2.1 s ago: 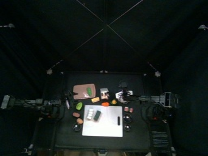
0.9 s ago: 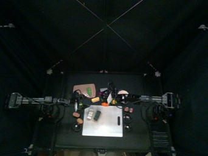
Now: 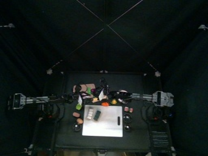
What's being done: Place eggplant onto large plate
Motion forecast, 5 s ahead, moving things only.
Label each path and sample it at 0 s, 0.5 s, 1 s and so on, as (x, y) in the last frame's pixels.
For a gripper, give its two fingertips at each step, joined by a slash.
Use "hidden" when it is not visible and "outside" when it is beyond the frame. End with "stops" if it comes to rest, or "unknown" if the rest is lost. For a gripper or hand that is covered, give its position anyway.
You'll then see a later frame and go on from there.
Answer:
purple eggplant: (93, 92) (92, 91) (92, 90) (92, 89) (91, 90) (89, 90) (85, 91) (82, 92) (82, 93) stops
left gripper: (93, 97)/(91, 94) (93, 98)/(91, 91) (94, 95)/(91, 90) (93, 94)/(91, 91) (91, 93)/(90, 91) (89, 93)/(88, 91) (86, 94)/(85, 92) (83, 94)/(82, 92) (83, 95)/(82, 93) (85, 96)/(83, 92) (87, 101)/(84, 94)
right gripper: (92, 93)/(93, 90) (91, 93)/(93, 90) (91, 92)/(93, 88) (91, 92)/(93, 88) (91, 94)/(94, 87) (92, 95)/(95, 87) (93, 97)/(97, 90) (94, 99)/(98, 92) (94, 100)/(98, 92) (95, 101)/(98, 94) (98, 106)/(102, 99)

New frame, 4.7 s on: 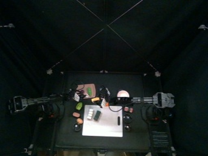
left gripper: (86, 96)/(83, 91) (87, 103)/(85, 97) (88, 109)/(86, 101) (88, 109)/(86, 101) (88, 111)/(87, 103) (86, 112)/(86, 104) stops
right gripper: (95, 102)/(99, 94) (100, 109)/(104, 103) (104, 114)/(108, 109) (105, 113)/(109, 109) (105, 114)/(108, 109) (103, 114)/(107, 109) (102, 115)/(105, 110) (96, 117)/(100, 111) (94, 117)/(97, 111) (95, 119)/(97, 112) (95, 119)/(97, 112)

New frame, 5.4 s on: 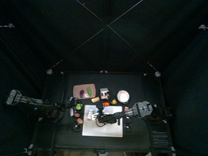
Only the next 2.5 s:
right gripper: (96, 120)/(98, 112) (96, 119)/(98, 113) (98, 120)/(99, 113) (98, 124)/(100, 117) stops

